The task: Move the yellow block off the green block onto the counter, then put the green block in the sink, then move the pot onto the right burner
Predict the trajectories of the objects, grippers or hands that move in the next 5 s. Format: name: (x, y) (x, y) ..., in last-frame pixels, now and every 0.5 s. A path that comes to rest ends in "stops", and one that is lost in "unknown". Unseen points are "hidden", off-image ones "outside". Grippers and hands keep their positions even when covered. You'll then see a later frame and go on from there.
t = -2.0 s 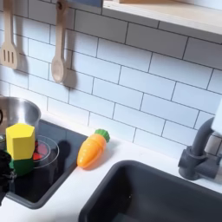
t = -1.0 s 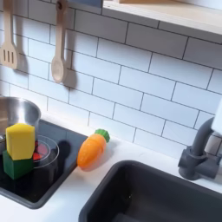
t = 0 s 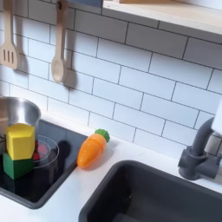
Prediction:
yellow block: (21, 142) (21, 142) (39, 179) (50, 190) (61, 202) stops
gripper: outside outside (1, 134) (14, 136) (13, 139) (13, 139) (13, 145) (19, 153) (24, 152) (26, 147) (24, 148)

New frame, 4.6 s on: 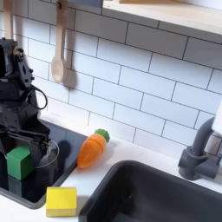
green block: (22, 163) (19, 165) (17, 166) (25, 163) (40, 157) (60, 163) (81, 175) (95, 184) (106, 192) (112, 200) (118, 216)
gripper: (26, 147) (24, 148) (21, 153) (26, 141) (42, 135) (64, 147) (87, 160) (99, 170) (113, 178) (118, 185) (126, 194)

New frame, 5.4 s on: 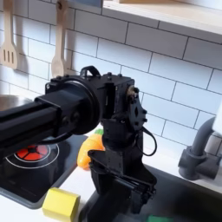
gripper: (125, 194) (119, 182) (90, 151) (55, 126) (30, 115) (18, 108) (11, 100) outside outside (2, 117) (10, 120)

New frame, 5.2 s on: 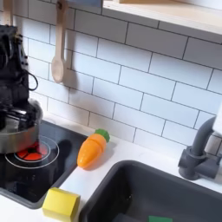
steel pot: (9, 125) (20, 133) (30, 139) (35, 142) stops
gripper: (16, 125) (31, 133) (41, 138) (49, 142) (48, 141) (47, 128) (41, 116) (27, 132) (11, 153) outside outside

